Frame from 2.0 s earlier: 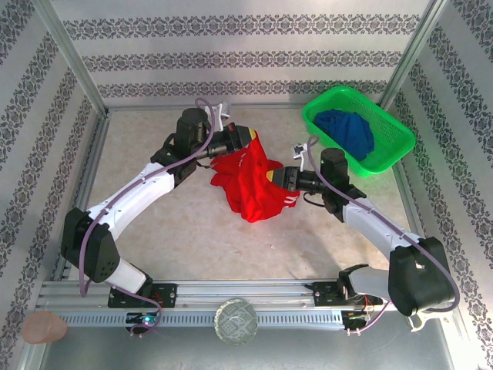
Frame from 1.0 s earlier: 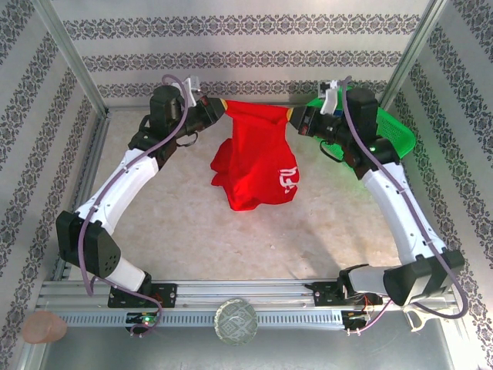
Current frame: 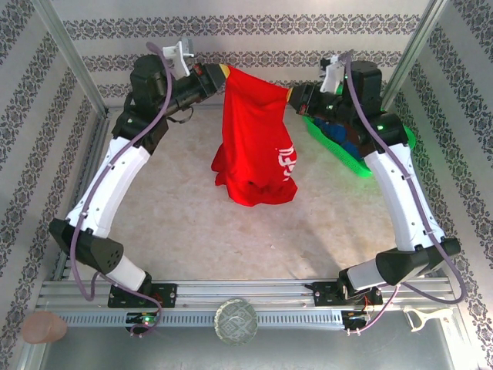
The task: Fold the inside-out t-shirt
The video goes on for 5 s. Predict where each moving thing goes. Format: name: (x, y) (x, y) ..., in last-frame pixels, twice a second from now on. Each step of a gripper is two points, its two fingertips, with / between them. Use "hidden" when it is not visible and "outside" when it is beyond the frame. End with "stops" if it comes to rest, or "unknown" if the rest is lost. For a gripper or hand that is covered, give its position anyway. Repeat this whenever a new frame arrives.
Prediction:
red t-shirt: (255, 143) (266, 154) (273, 170) (273, 171) (271, 168) (260, 144) (238, 104) (255, 127) (250, 143) (246, 159) (243, 170)
robot's left gripper: (227, 71)/(227, 71) (240, 118)/(250, 112) (213, 161)/(227, 157) (208, 167)/(220, 164) (216, 165)/(216, 165) (176, 97)/(176, 97) (133, 47)/(133, 47) (150, 73)/(150, 73) (179, 133)/(183, 124) (189, 158)/(200, 150) (184, 172)/(197, 164)
robot's right gripper: (289, 95)/(289, 95) (326, 115)/(326, 115) (327, 121)/(328, 121) (327, 123)/(327, 123) (328, 121)/(328, 121) (351, 92)/(351, 92) (389, 63)/(389, 63) (363, 60)/(363, 60) (310, 124)/(320, 134) (279, 182)/(292, 184) (286, 186)/(286, 186)

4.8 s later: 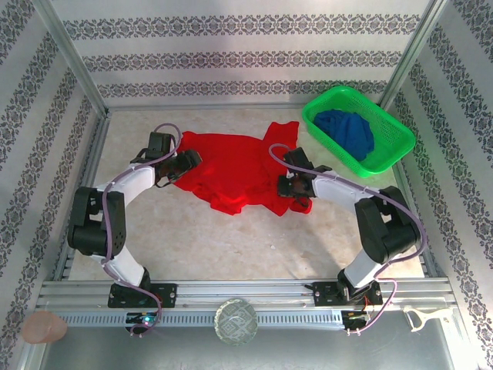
red t-shirt: (243, 170) (244, 170) (245, 170) (250, 94) (287, 173) (311, 197) (308, 197) (308, 197) (304, 192) (286, 168) (267, 144)
robot's left gripper: (187, 169)/(199, 161) (185, 171)/(199, 164) (197, 156)/(197, 156) (134, 62)/(134, 62) (152, 105)/(158, 92) (221, 181)/(234, 176) (247, 207)/(261, 203) (241, 196)/(254, 192) (250, 191)/(251, 191) (197, 82)/(197, 82) (139, 45)/(139, 45)
robot's right gripper: (282, 189)/(285, 190) (295, 167)/(296, 167) (315, 149)/(315, 149) (364, 88)/(364, 88) (353, 95)/(353, 95) (342, 106)/(343, 106) (344, 107)/(344, 107) (344, 108)/(344, 108) (345, 106)/(345, 106) (392, 70)/(392, 70) (408, 80)/(408, 81)

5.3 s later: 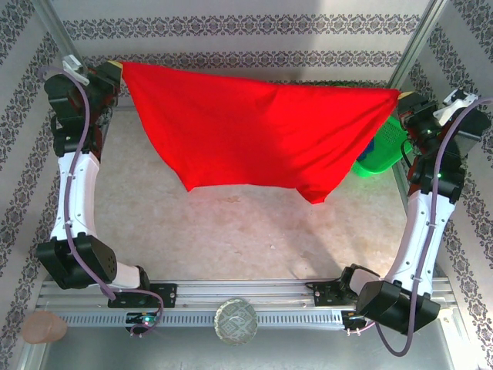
red t-shirt: (256, 129) (252, 149) (249, 168) (247, 178) (248, 173) (250, 168) (250, 168) (251, 167) stops
robot's left gripper: (118, 65)/(118, 65) (107, 54)/(107, 54) (132, 64)/(132, 64) (170, 110)/(174, 105) (159, 128)/(170, 118) (170, 207)/(183, 202) (165, 208)/(175, 205) (171, 203)/(171, 203) (167, 166)/(167, 166) (169, 171)/(169, 171) (172, 173)/(172, 173)
robot's right gripper: (404, 95)/(404, 95) (415, 75)/(415, 75) (369, 74)/(369, 74) (316, 105)/(325, 112) (322, 148)/(334, 156) (323, 220)/(336, 230) (323, 221)/(336, 231) (322, 220)/(333, 229) (328, 221)/(328, 221) (328, 205)/(337, 214) (317, 227)/(328, 237)

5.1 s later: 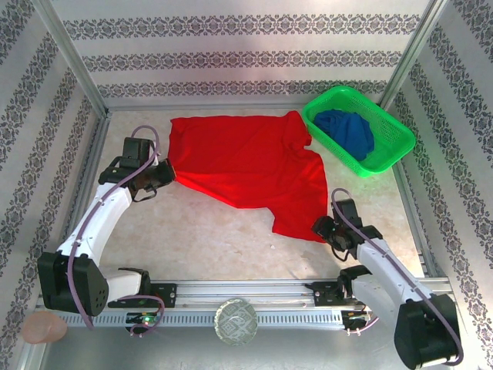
red t-shirt: (254, 166) (250, 161) (251, 162) (250, 163) (250, 163) (249, 164) (249, 164) (249, 164) (258, 142) (263, 131) (268, 128)
robot's left gripper: (172, 174)/(172, 174) (173, 177)/(173, 177) (174, 181)/(175, 180) (185, 193)/(185, 192) (163, 183)/(168, 180) (177, 193)/(184, 190) (177, 195)/(184, 192) (182, 194)/(182, 194) (162, 129)/(162, 129) (149, 103)/(149, 103) (108, 31)/(108, 31)
robot's right gripper: (316, 228)/(328, 236) (330, 202)/(330, 202) (350, 170)/(350, 170) (338, 173)/(338, 173) (354, 168)/(354, 168) (352, 168)/(352, 168) (352, 168)/(352, 168) (352, 167)/(352, 168) (370, 130)/(370, 130) (396, 102)/(396, 103) (466, 48)/(466, 48)

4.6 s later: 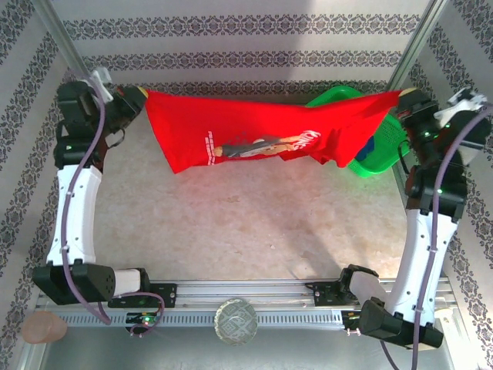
red t-shirt: (263, 129) (270, 127) (264, 99) (258, 70) (255, 151) (246, 160) (243, 164) (239, 169) stops
green plastic basket: (358, 131) (358, 131) (358, 131) (358, 131) (358, 131) (358, 131) (358, 131) (358, 131) (360, 133) (366, 136) (371, 140)
blue garment: (347, 133) hidden hidden (347, 133) (347, 133) (347, 133) (347, 133) (347, 133) (349, 134) (355, 137) (360, 141)
robot's left gripper: (145, 93)/(145, 93) (113, 29)/(113, 29) (148, 44)/(148, 44) (137, 40)/(138, 40) (170, 184)/(170, 184) (156, 190)/(156, 190) (149, 196)/(149, 196) (143, 201)/(151, 191) (136, 181)/(151, 164) (162, 178)/(178, 162) (165, 171)/(179, 155)
robot's right gripper: (407, 91)/(407, 92) (463, 42)/(463, 42) (362, 4)/(362, 5) (359, 37)/(359, 37) (319, 206)/(319, 206) (321, 228)/(322, 229) (323, 233)/(323, 233) (315, 238)/(322, 248) (318, 165)/(329, 174) (316, 120)/(335, 125) (321, 141)/(338, 142)

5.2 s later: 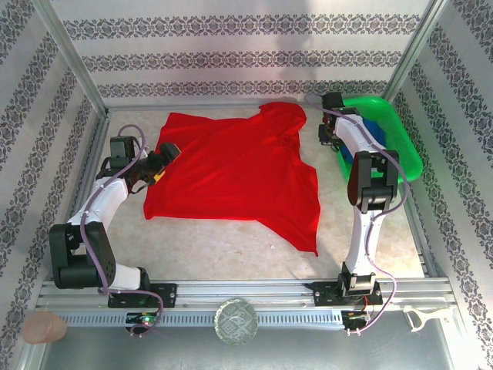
red t-shirt: (237, 171) (237, 171) (237, 171) (237, 171) (238, 172) (239, 174) (241, 176) (242, 179) stops
green plastic basket: (374, 142) (376, 154) (376, 144) (385, 142) stops
blue garment: (363, 142) (370, 155) (372, 146) (379, 144) stops
robot's left gripper: (165, 170)/(179, 153) (165, 170)/(179, 153) (167, 168)/(182, 151) (170, 169)/(184, 152) (171, 177)/(186, 160) (172, 186)/(187, 169) (168, 192)/(183, 175) (164, 192)/(179, 174) (169, 180)/(185, 164) (166, 190)/(181, 173) (145, 197)/(165, 179)
robot's right gripper: (332, 142)/(338, 142) (340, 142)/(342, 142) (325, 134)/(343, 133) (312, 150)/(328, 153) (311, 155)/(326, 160) (310, 176)/(315, 178) (321, 198)/(322, 198) (324, 172)/(333, 179) (302, 169)/(311, 176) (302, 158)/(309, 165) (299, 172)/(308, 178)

